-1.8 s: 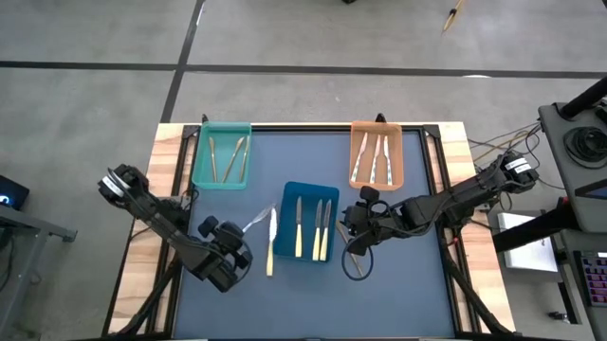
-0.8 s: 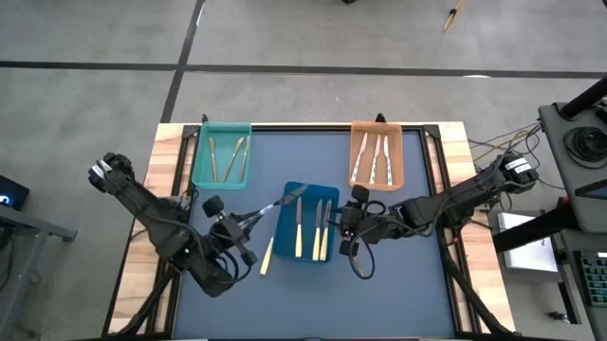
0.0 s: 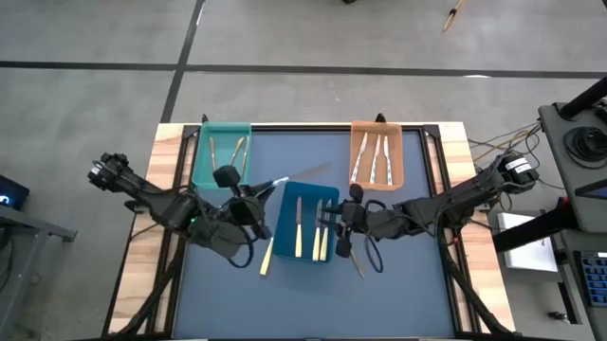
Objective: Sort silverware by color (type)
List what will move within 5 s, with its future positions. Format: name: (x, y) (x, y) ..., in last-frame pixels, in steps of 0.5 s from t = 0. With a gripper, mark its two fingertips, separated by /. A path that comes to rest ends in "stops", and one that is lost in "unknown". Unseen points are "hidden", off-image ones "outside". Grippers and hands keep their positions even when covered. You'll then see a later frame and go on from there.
silver knife: (300, 174) (305, 179) (311, 183) (321, 186) (327, 188) (326, 196) (322, 209) (317, 222) (316, 227) stops
robot's left gripper: (272, 183)/(273, 184) (280, 189)/(281, 190) (287, 192)/(288, 193) (304, 197)/(304, 198) (308, 197)/(309, 198) (309, 197)/(312, 201) (308, 197)/(312, 203) (305, 214)/(307, 219) (278, 201)/(279, 204) (256, 183)/(257, 186) (255, 182)/(256, 185)
robot's right gripper: (318, 218)/(320, 210) (329, 203)/(329, 197) (324, 197)/(326, 188) (320, 189)/(323, 180) (321, 185)/(322, 183) (321, 185)/(321, 185) (320, 188)/(320, 188) (327, 192)/(327, 192) (322, 187)/(322, 187) (309, 202)/(309, 202) (307, 210)/(308, 208)

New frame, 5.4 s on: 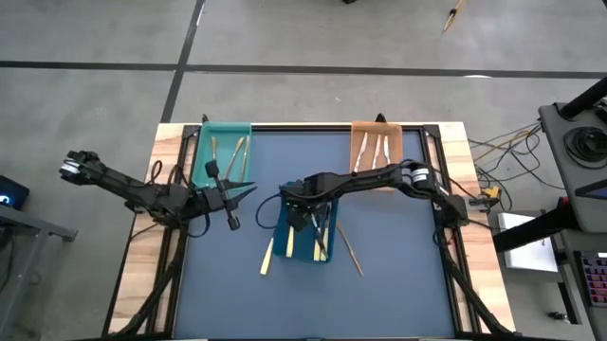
silver knife: (316, 227) (316, 227) (318, 224) (320, 222) (322, 224) (326, 229) (327, 235) (320, 242) (322, 246) stops
cream-handled knife: (325, 230) (325, 230) (328, 226) (333, 220) stops
robot's left gripper: (255, 183)/(256, 186) (255, 183)/(256, 186) (255, 183)/(256, 186) (255, 183)/(256, 186) (255, 183)/(256, 186) (255, 208)/(255, 211) (254, 221)/(253, 228) (280, 232)/(276, 245) (305, 247)/(299, 258) (312, 257)/(305, 266) (310, 257)/(305, 264)
robot's right gripper: (305, 212)/(310, 206) (307, 211)/(312, 205) (306, 211)/(310, 206) (304, 207)/(305, 207) (301, 201)/(302, 200) (298, 201)/(298, 199) (306, 240)/(305, 238) (295, 246)/(295, 244) (298, 254)/(297, 253) stops

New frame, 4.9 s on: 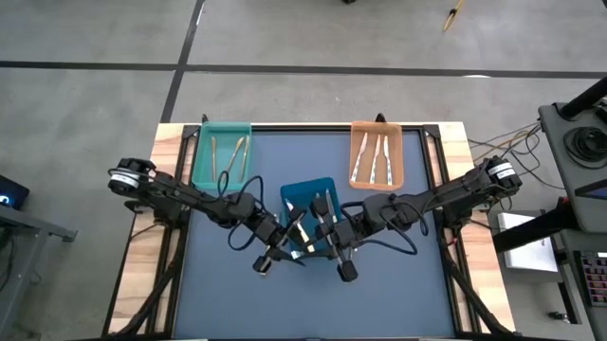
silver knife: (321, 248) (321, 248) (316, 249) (316, 220) (308, 207) (313, 217) (312, 220) (311, 221) (310, 221) (312, 220) (316, 219)
robot's left gripper: (310, 257)/(305, 264) (308, 260)/(307, 260) (307, 259)/(307, 259) (302, 211)/(302, 211) (288, 191)/(288, 191) (297, 201)/(297, 201) (297, 204)/(297, 204) (301, 206)/(301, 206) (301, 207)/(301, 207) (300, 203)/(301, 209) (300, 198)/(301, 211)
robot's right gripper: (297, 255)/(297, 253) (297, 255)/(296, 253) (297, 256)/(293, 246) (306, 225)/(306, 211) (312, 219)/(315, 206) (301, 217)/(306, 203) (299, 217)/(303, 203) (297, 216)/(299, 206) (300, 210)/(300, 208) (299, 211)/(300, 209) (307, 208)/(307, 206)

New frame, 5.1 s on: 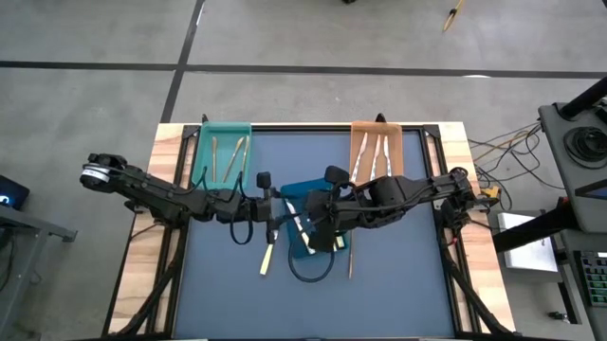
silver knife: (317, 219) hidden hidden (368, 161) stops
robot's left gripper: (300, 197)/(301, 212) (290, 188)/(293, 206) (278, 185)/(280, 203) stops
robot's right gripper: (307, 207)/(308, 205) (330, 161)/(331, 159) (351, 145)/(351, 143) (368, 149)/(369, 148) (371, 148)/(372, 146) (368, 147)/(369, 146) (369, 149)/(370, 147) (369, 148)/(370, 146) (368, 152)/(369, 150) stops

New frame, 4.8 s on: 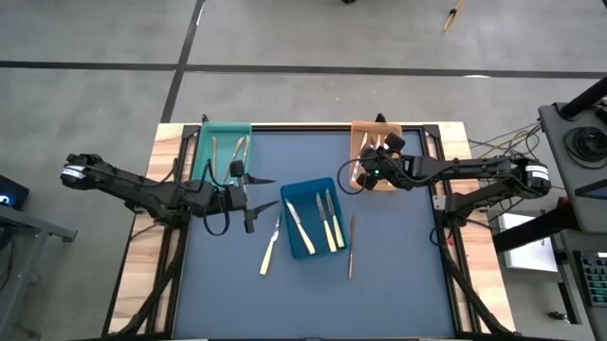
robot's left gripper: (275, 182)/(278, 199) (275, 182)/(278, 199) (275, 182)/(278, 199) (275, 182)/(278, 199) (275, 182)/(279, 199) (273, 197)/(276, 210) (272, 230)/(276, 240) (262, 255)/(269, 263) (256, 254)/(265, 263) (262, 255)/(272, 264) (263, 255)/(271, 261)
robot's right gripper: (367, 154)/(369, 151) (367, 155)/(370, 150) (368, 156)/(371, 151) (367, 156)/(371, 150) (354, 156)/(359, 150) (346, 176)/(350, 170) (346, 192)/(349, 185) (342, 191)/(345, 184) stops

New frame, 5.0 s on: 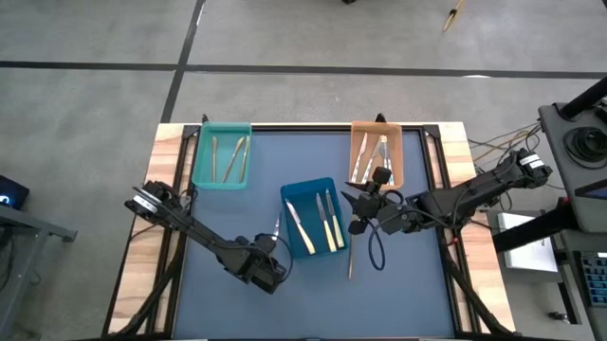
cream-handled knife: (271, 243) (269, 250) (265, 240) (276, 226) (288, 212) (297, 201) (300, 202) (302, 202) (304, 203) (311, 196) (310, 201)
robot's left gripper: (263, 255)/(271, 261) (262, 255)/(265, 257) (255, 250)/(258, 252) (256, 229)/(259, 231) (269, 203)/(272, 206) (288, 207)/(291, 210) (289, 207)/(292, 210) (289, 207)/(293, 210) (289, 207)/(293, 210) (287, 207)/(293, 212) (267, 200)/(273, 206)
robot's right gripper: (341, 191)/(345, 184) (341, 191)/(345, 184) (341, 191)/(344, 184) (341, 191)/(344, 184) (332, 193)/(335, 185) (311, 208)/(313, 199) (306, 209)/(308, 201) (304, 201)/(306, 193) (303, 200)/(303, 200) (304, 196)/(304, 196) (309, 192)/(309, 192)

